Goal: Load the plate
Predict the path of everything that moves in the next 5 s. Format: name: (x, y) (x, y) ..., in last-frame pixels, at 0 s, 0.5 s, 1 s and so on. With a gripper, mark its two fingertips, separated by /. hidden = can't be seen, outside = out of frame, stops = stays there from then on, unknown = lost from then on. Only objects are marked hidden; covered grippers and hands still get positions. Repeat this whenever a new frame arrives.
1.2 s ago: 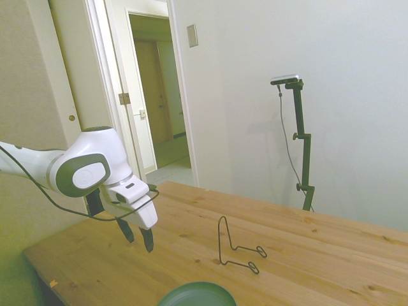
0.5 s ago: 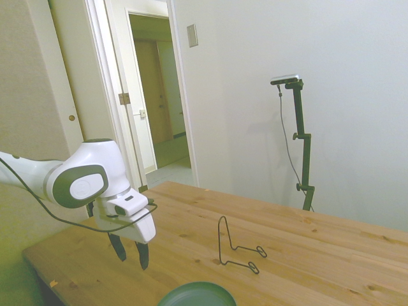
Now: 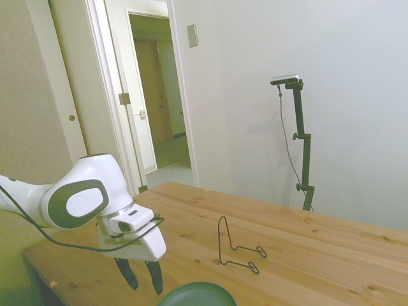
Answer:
green plate: (196, 305) (196, 305) (196, 305) (197, 305) (197, 304) (191, 301) (180, 295) (191, 233) (191, 218) (200, 212) (208, 210)
gripper: (158, 287)/(137, 283) (170, 301)/(147, 299) (176, 301)/(154, 300) (172, 304)/(159, 303) (167, 303)/(164, 303) (162, 295)/(162, 295) (152, 268)/(152, 268) (160, 213)/(160, 213) (167, 197)/(167, 197) (171, 191)/(171, 191) (189, 186)/(189, 186)

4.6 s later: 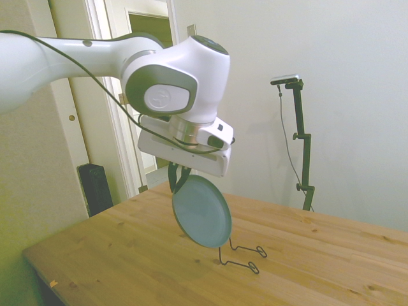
green plate: (202, 211) (210, 210) (218, 209) (226, 208) (229, 220) (231, 229) (229, 225) (230, 225) (234, 227) (231, 234) (231, 234)
gripper: (175, 190)/(175, 190) (192, 187)/(192, 187) (203, 194)/(203, 194) (204, 188)/(204, 188) (212, 206)/(212, 206) (211, 206)/(211, 206) (212, 205)/(212, 205) (214, 205)/(214, 205) (217, 206)/(217, 206) (218, 206)/(218, 206) (219, 211)/(209, 207)

